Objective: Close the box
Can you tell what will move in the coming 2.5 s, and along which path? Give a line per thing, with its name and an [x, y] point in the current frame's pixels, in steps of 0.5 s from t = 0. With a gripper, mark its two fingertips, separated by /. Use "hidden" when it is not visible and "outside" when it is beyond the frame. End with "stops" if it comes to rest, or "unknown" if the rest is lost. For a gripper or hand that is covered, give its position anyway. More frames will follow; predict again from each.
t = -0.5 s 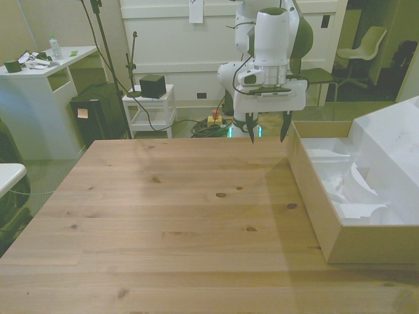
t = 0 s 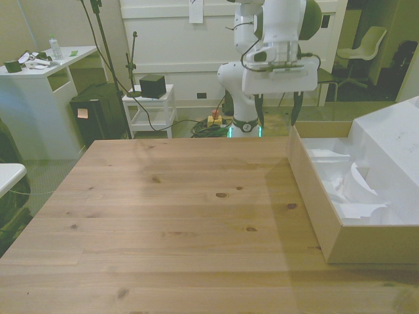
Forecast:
robot gripper: [263, 128]/[293, 126] [320, 96]/[349, 91] [371, 73]/[393, 69] outside outside outside

